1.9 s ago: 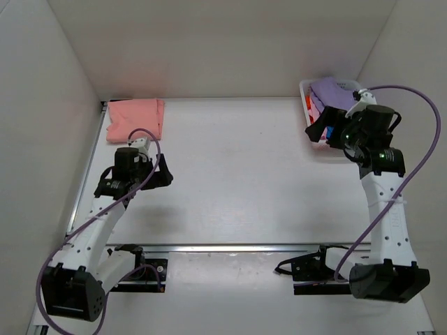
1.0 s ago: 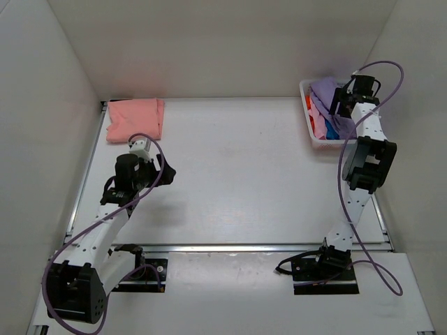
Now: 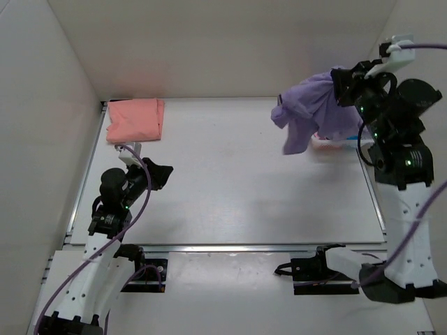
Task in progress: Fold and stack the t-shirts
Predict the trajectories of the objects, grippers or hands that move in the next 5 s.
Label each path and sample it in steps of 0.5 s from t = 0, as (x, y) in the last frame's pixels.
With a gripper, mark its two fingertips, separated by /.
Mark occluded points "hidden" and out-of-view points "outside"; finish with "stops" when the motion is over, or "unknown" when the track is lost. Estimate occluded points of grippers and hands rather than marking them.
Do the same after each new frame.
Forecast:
purple t-shirt: (318, 109) (259, 173) (250, 182) (251, 182) (253, 182) (233, 178) (215, 176) (214, 176) (211, 178) stops
robot's left gripper: (168, 166)/(172, 167) (168, 172)/(176, 172) (202, 197)/(212, 197) (231, 207)/(240, 206) (248, 199)/(248, 199) (190, 159)/(190, 159) (170, 172)/(170, 172) stops
robot's right gripper: (330, 70)/(333, 69) (234, 150)/(243, 147) (269, 158)/(281, 158) (279, 168)/(290, 169) (283, 170)/(293, 172) (278, 180)/(289, 182) (269, 193)/(280, 194) (280, 190)/(290, 193) (255, 196)/(260, 194) (267, 203)/(277, 203) (250, 212)/(265, 209)

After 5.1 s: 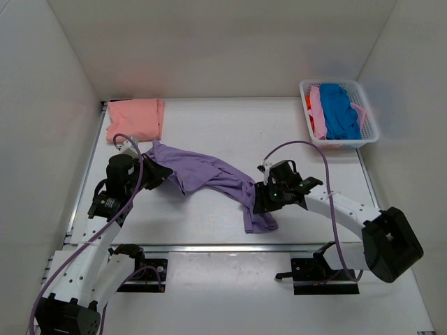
purple t-shirt: (211, 181) (214, 180) (217, 179) (217, 179) (217, 179) (217, 179) (217, 179) (217, 179) (217, 179) (217, 179) (220, 171)
robot's left gripper: (171, 169)/(171, 169) (171, 169)/(171, 169) (171, 170)/(171, 170) (172, 172)/(172, 172) (172, 172)/(172, 172) (172, 172)/(172, 172) (173, 172)/(173, 172) (173, 172)/(173, 172) (173, 172)/(173, 172) (174, 173)/(174, 173) (158, 138)/(158, 138)
robot's right gripper: (253, 212)/(260, 210) (298, 173)/(304, 175) (266, 207)/(275, 207) (257, 220)/(267, 220) (253, 216)/(262, 215) (250, 216)/(258, 215) (259, 216)/(265, 215) (250, 211)/(256, 209) (251, 224)/(258, 222) (250, 223)/(252, 223) (271, 170)/(273, 170)

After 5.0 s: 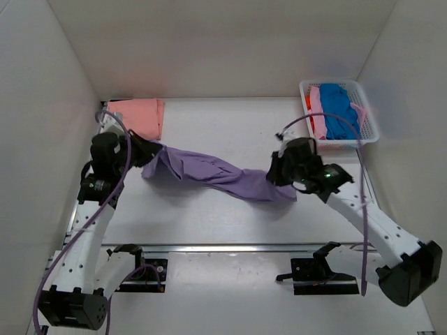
purple t-shirt: (220, 174) (222, 142) (215, 153) (219, 133) (220, 120) (233, 162) (233, 180) (225, 143) (220, 124) (230, 161) (231, 162)
robot's left gripper: (161, 145)/(161, 145) (114, 70)/(114, 70) (118, 61)/(118, 61) (140, 63)/(140, 63) (132, 97)/(132, 97) (135, 120)/(135, 120) (158, 100)/(158, 100) (129, 39)/(129, 39) (161, 157)/(161, 157) (169, 197)/(169, 197) (160, 170)/(160, 170)
robot's right gripper: (267, 178)/(269, 177) (346, 127)/(348, 128) (319, 109)/(322, 109) (292, 89)/(294, 89) (306, 101)/(308, 101) (311, 132)/(313, 132) (287, 122)/(289, 121) (315, 62)/(317, 62) (297, 160)/(299, 160) (301, 200)/(303, 200) (301, 203)/(303, 203)

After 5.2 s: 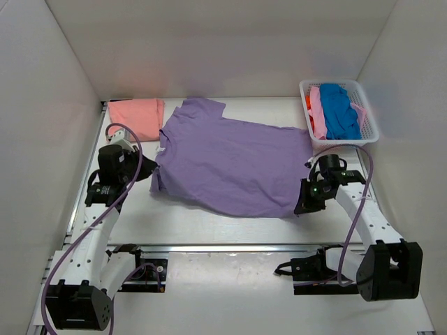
robot's left gripper: (155, 163)/(155, 163) (150, 162)/(150, 162) (155, 152)/(155, 152) (158, 138)/(158, 138) (159, 129)/(159, 129) (161, 126)/(161, 126) (158, 120)/(170, 114) (147, 155)/(165, 147) (152, 171)/(161, 169) (152, 175)/(160, 173) (154, 171)/(159, 170)
robot's right gripper: (295, 212)/(297, 212) (296, 227)/(298, 228) (300, 219)/(301, 219) (302, 205)/(304, 205) (304, 197)/(306, 197) (306, 194)/(308, 194) (306, 183)/(313, 185) (306, 192)/(316, 195) (303, 199)/(309, 201) (302, 200)/(308, 203) (302, 202)/(307, 204)

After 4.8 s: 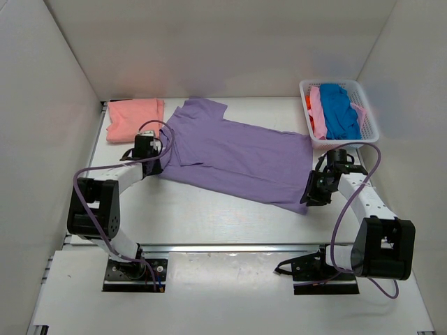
robot's left gripper: (154, 170)/(158, 169) (151, 174)/(164, 172) (160, 174)/(160, 174) (159, 174)/(159, 174) (154, 174)/(154, 174) (144, 174)/(144, 174) (143, 176)/(152, 177) (156, 185)/(164, 183) (158, 190)/(164, 188) (159, 188)/(160, 188) (151, 182)/(151, 182)
robot's right gripper: (301, 202)/(307, 204) (300, 204)/(307, 207) (299, 212)/(304, 213) (313, 207)/(315, 207) (315, 205)/(317, 205) (318, 205)/(320, 205) stops

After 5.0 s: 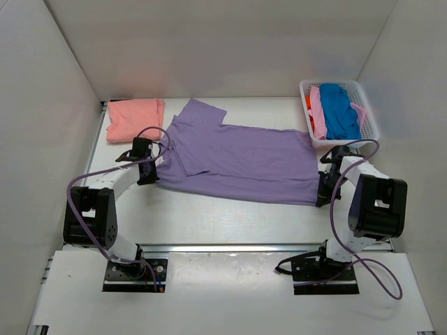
purple t-shirt: (233, 158) (233, 157) (232, 158) (232, 161) (232, 162) (229, 166) (227, 174) stops
robot's left gripper: (151, 182)/(151, 182) (144, 176)/(144, 176) (130, 165)/(139, 165) (152, 167)/(159, 167) (166, 183)/(171, 184) (163, 193)/(166, 193) (155, 204)/(158, 205) (142, 199)/(149, 200) (144, 186)/(153, 187) (155, 152)/(165, 152) (165, 132)/(177, 133)
robot's right gripper: (318, 205)/(320, 205) (319, 205)/(321, 205) (322, 205)/(324, 206) (323, 205)/(324, 206) (323, 205)/(325, 206) (322, 205)/(324, 206) (322, 207)/(324, 207) (322, 204)/(330, 206) (312, 195)/(314, 195) (297, 203)/(299, 203) (299, 205)/(301, 205)

